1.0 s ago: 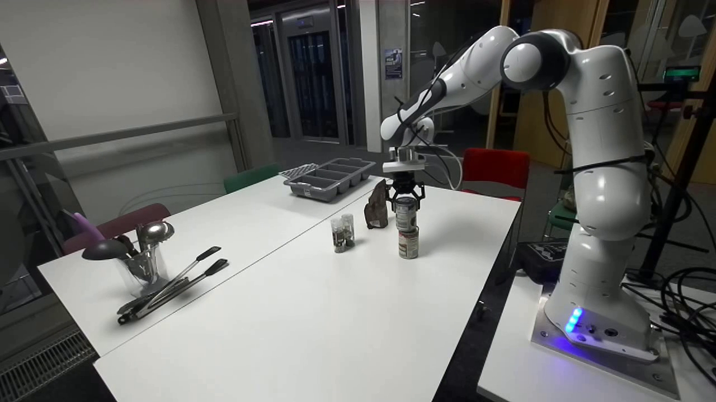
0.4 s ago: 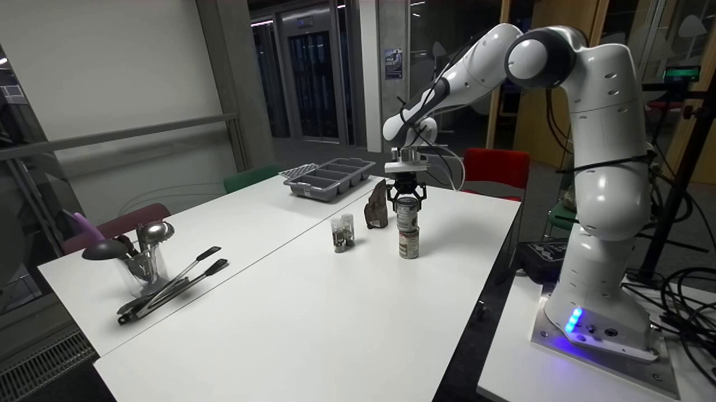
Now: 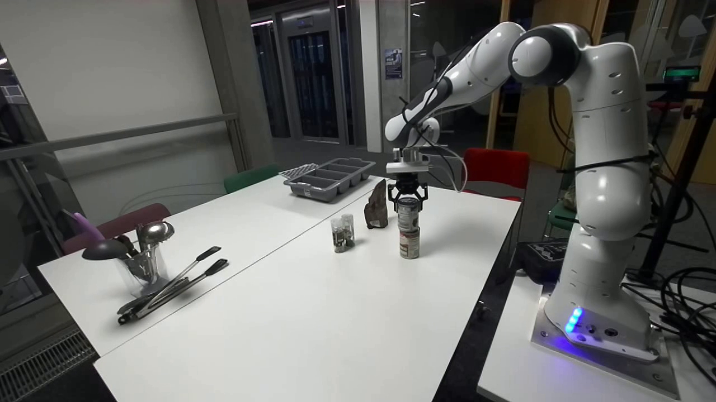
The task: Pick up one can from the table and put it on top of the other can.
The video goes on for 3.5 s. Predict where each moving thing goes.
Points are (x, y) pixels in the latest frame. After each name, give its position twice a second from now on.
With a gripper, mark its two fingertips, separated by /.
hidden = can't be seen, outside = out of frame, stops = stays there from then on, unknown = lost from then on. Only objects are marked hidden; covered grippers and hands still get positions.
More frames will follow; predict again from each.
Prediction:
gripper: (419, 212)/(399, 212) (421, 213)/(401, 214) (422, 213)/(401, 214) (424, 213)/(400, 213) (425, 213)/(400, 214) (430, 205)/(405, 205) (443, 196)/(416, 193) (451, 195)/(424, 192)

